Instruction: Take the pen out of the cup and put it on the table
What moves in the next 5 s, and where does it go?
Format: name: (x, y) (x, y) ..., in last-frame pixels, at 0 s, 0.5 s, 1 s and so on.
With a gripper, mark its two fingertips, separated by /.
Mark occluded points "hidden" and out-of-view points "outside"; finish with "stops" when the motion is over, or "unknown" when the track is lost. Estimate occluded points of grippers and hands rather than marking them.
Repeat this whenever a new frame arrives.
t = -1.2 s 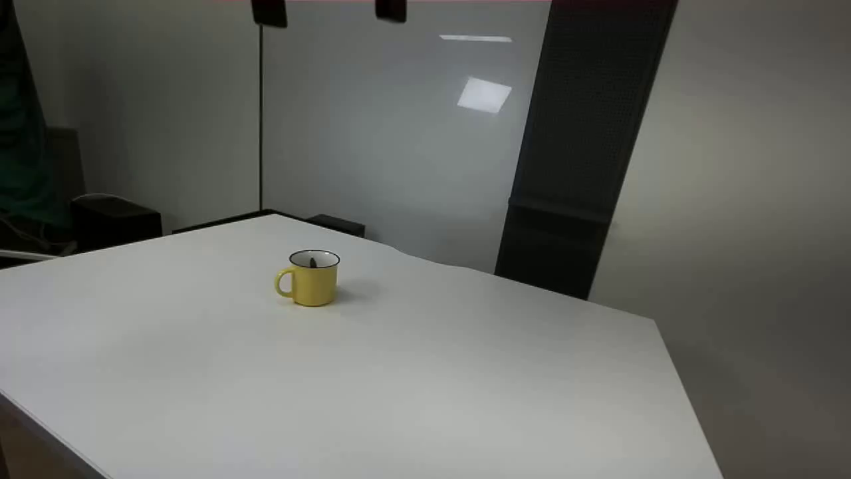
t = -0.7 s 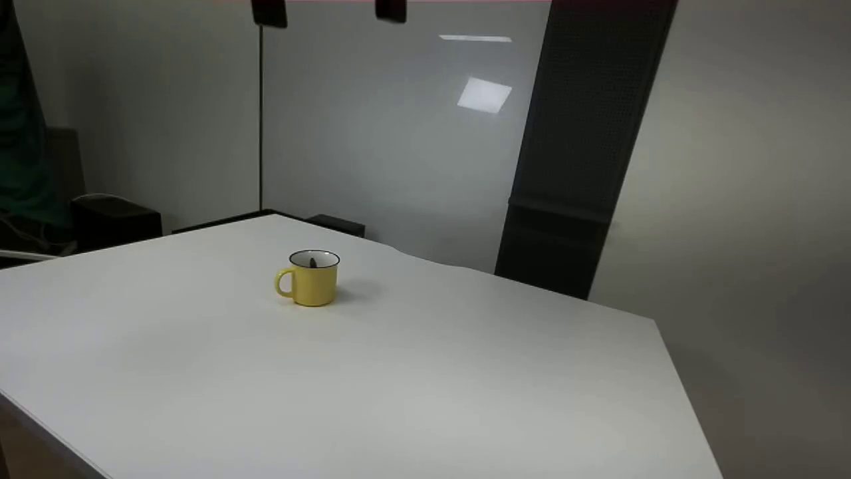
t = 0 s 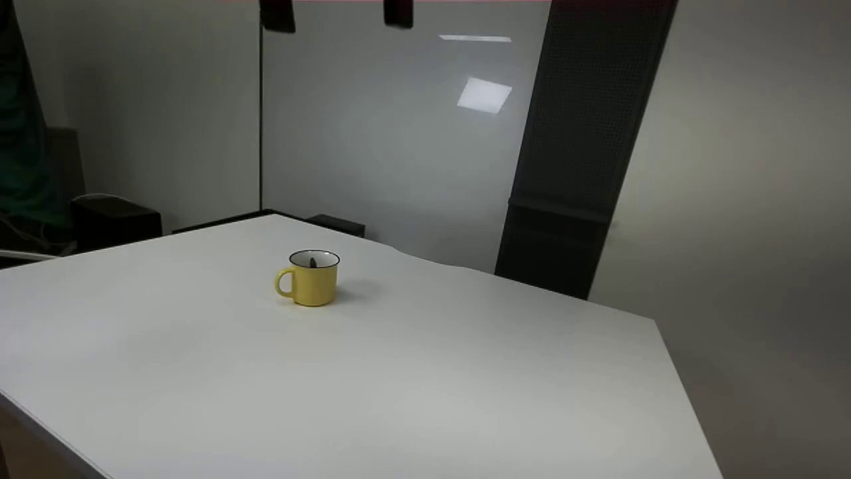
gripper: (402, 23)/(292, 29) (384, 125)/(303, 118) (339, 173)/(271, 168) (340, 180)/(274, 173) (344, 219)/(283, 214) (342, 231)/(291, 231) (344, 234)/(293, 235) (346, 239)/(300, 242) (337, 246)/(292, 247) (335, 256)/(290, 256) (330, 258)/(285, 256)

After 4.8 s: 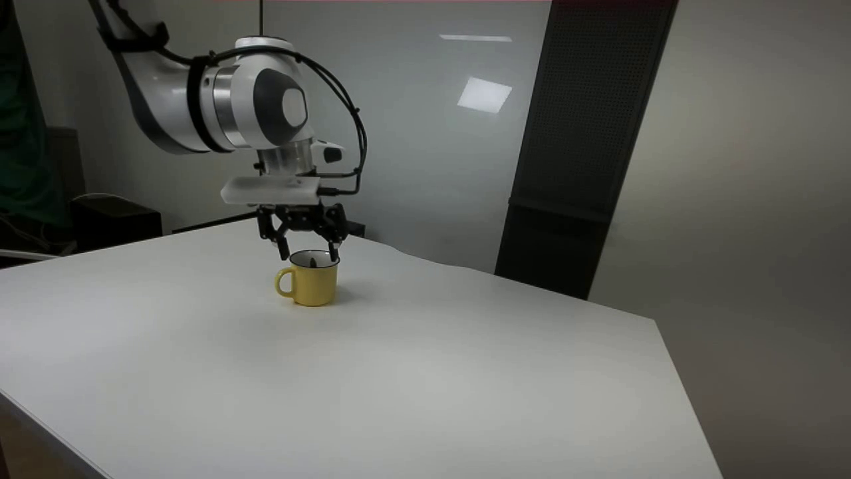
dark pen: (318, 278) (318, 278) (318, 278) (318, 278) (319, 268) (333, 223) (362, 188) (374, 213) (364, 242) (361, 266) (360, 291)
gripper: (332, 258)/(287, 257) (326, 259)/(281, 255) (327, 263)/(293, 257) (319, 266)/(307, 264) (317, 256)/(311, 255) (330, 203)/(324, 203) (362, 168)/(355, 169) (381, 202)/(374, 202) (356, 246)/(350, 245) (362, 264)/(356, 262) (361, 290)/(355, 288)

